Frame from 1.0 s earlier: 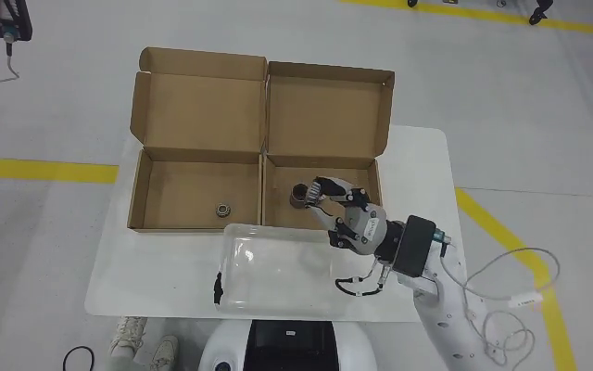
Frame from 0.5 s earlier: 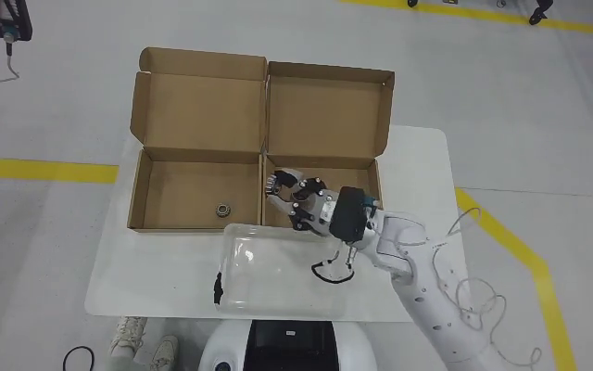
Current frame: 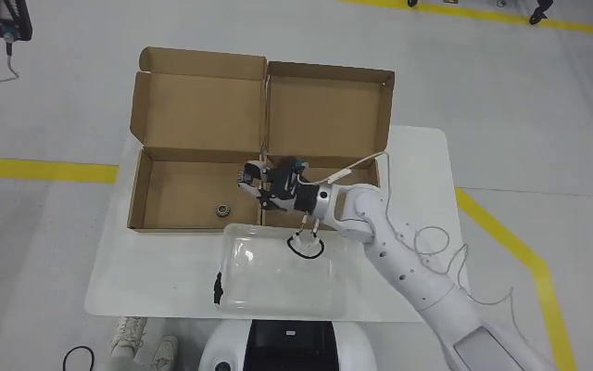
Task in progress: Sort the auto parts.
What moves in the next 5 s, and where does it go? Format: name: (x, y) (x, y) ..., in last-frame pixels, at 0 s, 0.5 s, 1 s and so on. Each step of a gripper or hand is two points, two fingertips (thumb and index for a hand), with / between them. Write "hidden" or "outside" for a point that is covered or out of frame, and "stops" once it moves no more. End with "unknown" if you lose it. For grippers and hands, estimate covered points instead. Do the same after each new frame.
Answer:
small metal bearing: (244, 177) hidden hidden hidden hidden (233, 203) stops
robot's right gripper: (239, 184)/(241, 177) (222, 199)/(224, 192) (226, 201)/(229, 195) (222, 212)/(240, 172) (209, 213)/(230, 156) (238, 206)/(267, 147) (290, 204)/(328, 153) (322, 209)/(370, 164) (365, 222)/(422, 184) (382, 230)/(446, 197) (384, 230)/(449, 198)

